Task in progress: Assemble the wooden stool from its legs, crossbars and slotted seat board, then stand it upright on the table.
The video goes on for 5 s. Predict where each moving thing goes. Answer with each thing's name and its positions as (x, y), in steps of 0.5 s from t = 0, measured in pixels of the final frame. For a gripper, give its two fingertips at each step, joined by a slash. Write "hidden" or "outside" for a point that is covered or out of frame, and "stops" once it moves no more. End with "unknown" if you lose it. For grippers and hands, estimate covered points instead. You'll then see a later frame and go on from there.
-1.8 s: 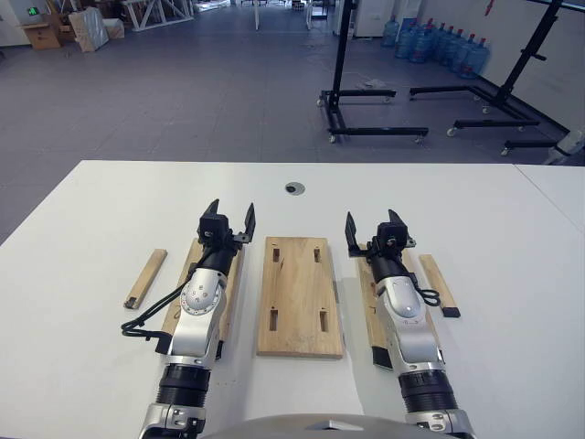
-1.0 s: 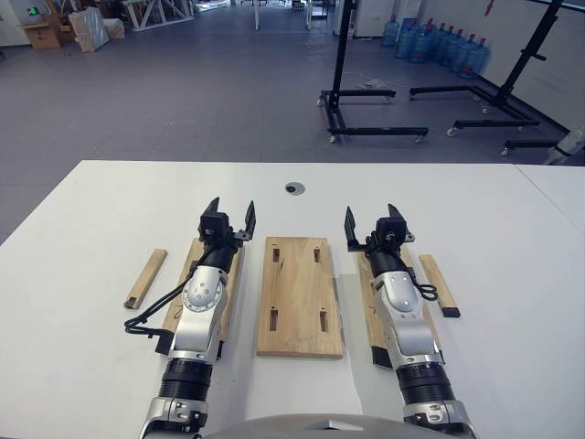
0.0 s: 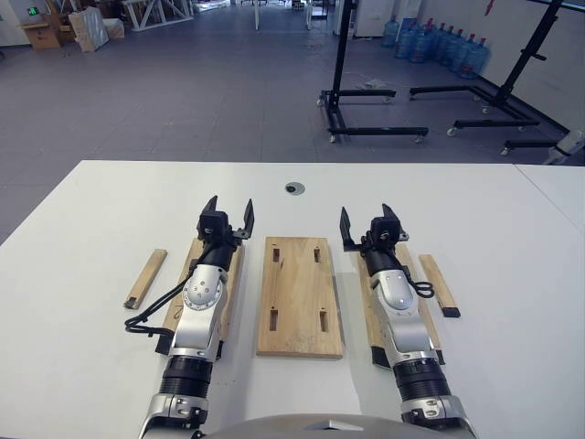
short wooden crossbar: (440, 285) (440, 285) (440, 285) (436, 285) (431, 280) (407, 267) (345, 250) (283, 232) (282, 233) (273, 229) (230, 232)
left gripper: (217, 196)/(250, 198) (213, 203)/(247, 205) (212, 209)/(246, 211) (212, 212)/(247, 213) (212, 209)/(247, 211) (223, 210)/(253, 211) (251, 214)/(273, 211) (280, 218)/(292, 211) (277, 215)/(284, 209) (266, 208)/(274, 204) (225, 211)/(233, 209)
right gripper: (343, 207)/(383, 203) (408, 213)/(450, 217) (426, 257)/(463, 260) (426, 285)/(453, 287) (422, 277)/(438, 277) (399, 266)/(414, 265) (340, 252)/(352, 246) (281, 239)/(290, 227) (279, 241)/(287, 229) (299, 232)/(311, 216) (335, 206)/(354, 197)

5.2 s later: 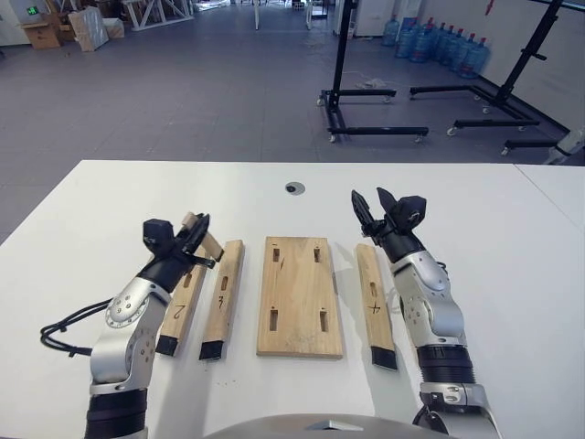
short wooden crossbar: (203, 236) (175, 258) (173, 262) (175, 261) (180, 256) (186, 251) (186, 252) (187, 253) stops
wooden leg marked 2: (185, 295) (185, 295) (181, 295) (181, 293) (184, 289) (187, 285) (192, 286) stops
left gripper: (200, 215)/(209, 214) (171, 235)/(180, 234) (170, 240)/(179, 240) (173, 240)/(183, 239) (179, 235)/(188, 234) (185, 230)/(194, 230) (174, 210)/(191, 210) (164, 190)/(188, 190) (149, 156)/(175, 155) (174, 177)/(197, 178) (150, 177)/(174, 176)
right gripper: (353, 190)/(378, 187) (368, 198)/(396, 198) (366, 200)/(393, 200) (364, 202)/(390, 202) (360, 203)/(386, 202) (356, 204)/(382, 203) (355, 203)/(380, 202) (353, 202)/(379, 201) stops

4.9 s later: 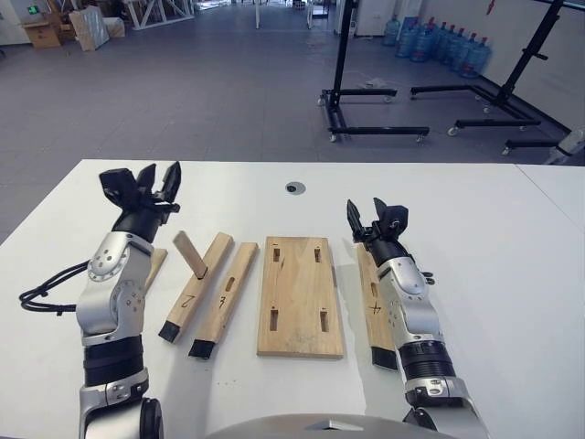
short wooden crossbar: (190, 254) (193, 254) (196, 255) (187, 252) (177, 250) (182, 249) (171, 247) (180, 240) (197, 177) (235, 191) (260, 200)
wooden leg marked 2: (197, 286) (197, 286) (197, 286) (193, 283) (190, 281) (190, 280) (182, 279) (199, 268) (239, 197) (280, 214) (307, 225)
left gripper: (155, 164)/(178, 161) (127, 232)/(156, 234) (167, 274)/(201, 288) (175, 271)/(208, 282) (184, 269)/(216, 278) (177, 280)/(207, 288) (174, 277)/(194, 281) (188, 268)/(210, 269) (226, 204)/(248, 205) (263, 222)/(283, 230) (289, 233)/(306, 246)
right gripper: (348, 199)/(374, 198) (351, 208)/(377, 207) (352, 213)/(378, 213) (348, 214)/(373, 214) (345, 216)/(370, 215) (345, 217)/(370, 216) (345, 217)/(370, 216) (346, 214)/(371, 213) (338, 185)/(359, 184) (320, 180)/(327, 176) (309, 176)/(310, 174)

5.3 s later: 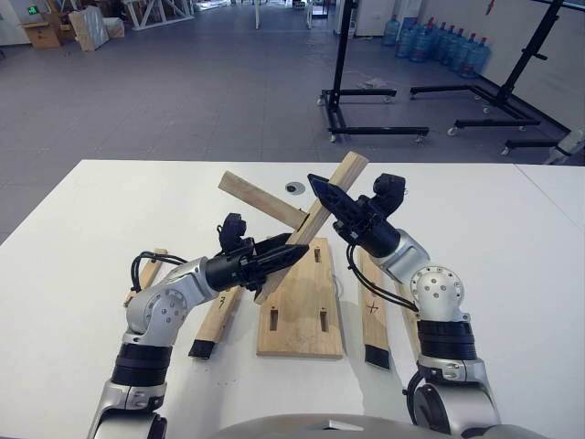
short wooden crossbar: (262, 200) (271, 203) (281, 208) (288, 214) (289, 224) (293, 223) stops
wooden leg marked 2: (311, 226) (319, 222) (327, 217) (334, 214) (334, 222) stops
wooden leg marked 1: (415, 304) (415, 304) (415, 304) (415, 304) (415, 304) (415, 304) (415, 304) (415, 304) (413, 304) (411, 303) (438, 172)
slotted wooden seat board: (299, 297) (299, 297) (299, 297) (298, 297) (294, 304) (290, 311) stops
left gripper: (292, 233)/(309, 247) (292, 237)/(307, 252) (288, 244)/(302, 259) (285, 248)/(298, 265) (284, 247)/(298, 263) (284, 248)/(299, 264) (277, 253)/(294, 267) (264, 260)/(285, 272) (256, 265)/(280, 275) (259, 262)/(284, 272) (248, 243)/(272, 253)
right gripper: (308, 175)/(315, 177) (310, 184)/(316, 179) (310, 197)/(315, 183) (311, 211)/(313, 189) (314, 218)/(315, 198) (322, 224)/(328, 203) (339, 247)/(359, 225) (368, 276)/(396, 266) (388, 302)/(423, 298) (397, 303)/(420, 301) (424, 182)/(452, 185)

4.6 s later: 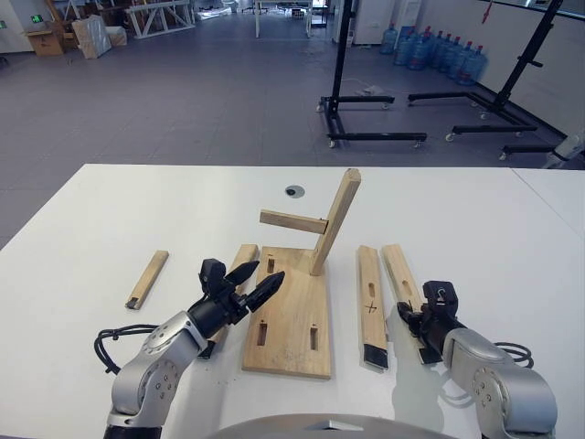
wooden leg marked 1: (410, 303) (445, 139) (306, 227) (297, 242) (302, 249) (297, 250) (264, 230) (240, 218) (241, 220) (245, 219) (248, 218)
left gripper: (260, 262)/(284, 272) (245, 238)/(269, 249) (272, 209)/(282, 230) (281, 201)/(284, 219) (282, 209)/(285, 220) (280, 216)/(287, 227) (253, 201)/(258, 213) (235, 190)/(238, 203) (239, 194)/(241, 211) (245, 194)/(246, 211) (250, 192)/(250, 208)
right gripper: (399, 303)/(420, 301) (431, 152)/(460, 155) (316, 259)/(331, 232) (308, 273)/(319, 246) (311, 275)/(321, 251) (311, 281)/(314, 254) (331, 241)/(333, 203) (335, 219)/(338, 179) (333, 219)/(337, 179) (333, 213)/(339, 174) (334, 204)/(341, 167)

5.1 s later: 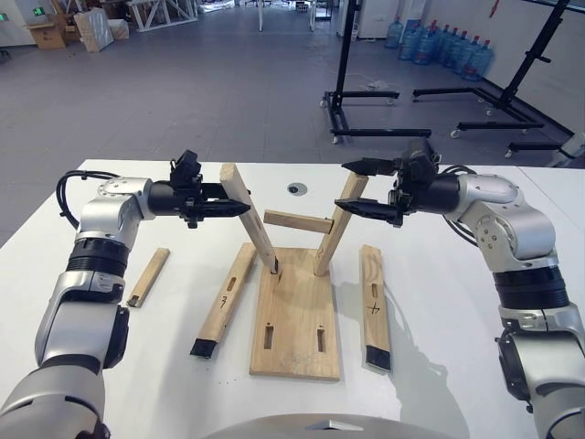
short wooden crossbar: (298, 221) (298, 223) (300, 222) (303, 223) (309, 222) (319, 226) stops
wooden leg marked 2: (341, 222) (341, 223) (343, 223) (347, 223) (354, 221) (365, 226) stops
wooden leg marked 1: (249, 218) (253, 217) (256, 216) (260, 216) (267, 216) (277, 219) stops
slotted wooden seat board: (295, 314) (295, 314) (296, 314) (300, 313) (310, 313) (318, 316) stops
left gripper: (250, 192)/(250, 208) (255, 189)/(256, 202) (258, 187)/(259, 199) (263, 187)/(264, 199) (269, 188)/(271, 200) (282, 192)/(282, 206) stops
right gripper: (334, 202)/(341, 166) (333, 205)/(341, 168) (332, 205)/(339, 168) (320, 210)/(328, 172) (286, 231)/(294, 187) (288, 238)/(297, 199) (294, 230)/(302, 201) (295, 231)/(300, 207) (295, 232)/(298, 213) (294, 233)/(296, 216) (292, 233)/(294, 217)

